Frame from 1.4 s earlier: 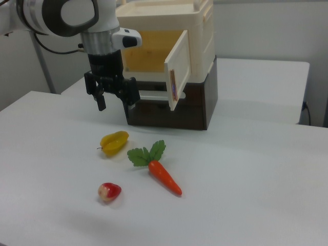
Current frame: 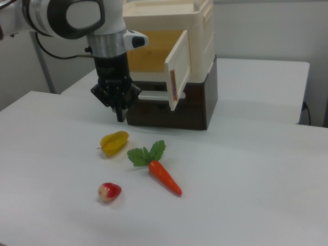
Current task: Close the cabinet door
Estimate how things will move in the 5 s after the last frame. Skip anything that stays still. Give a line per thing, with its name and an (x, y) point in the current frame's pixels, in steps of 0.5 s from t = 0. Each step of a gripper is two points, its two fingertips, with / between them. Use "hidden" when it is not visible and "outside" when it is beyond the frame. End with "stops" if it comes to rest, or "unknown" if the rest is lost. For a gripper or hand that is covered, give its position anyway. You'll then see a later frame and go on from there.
cream cabinet door: (178, 68) (178, 68) (177, 68) (174, 68) (166, 65) (155, 60) (155, 56) (155, 54) stops
black robot gripper: (120, 121)/(123, 120) (153, 115)/(156, 114) (175, 109)/(178, 107) (189, 103)/(191, 101) (178, 94)/(181, 93) (150, 84)/(152, 83) (138, 75)/(141, 75) (134, 69)/(137, 69) (135, 65)/(138, 65) (134, 63)/(137, 63) (121, 75)/(128, 77)

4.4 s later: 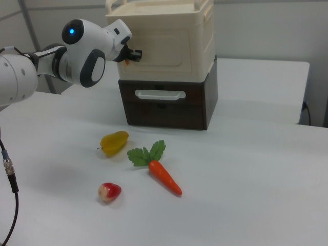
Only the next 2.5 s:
black robot gripper: (136, 61)/(139, 61) (123, 73)/(129, 75) (110, 86)/(119, 89) (99, 96)/(111, 101) (92, 97)/(113, 105) (85, 98)/(114, 109)

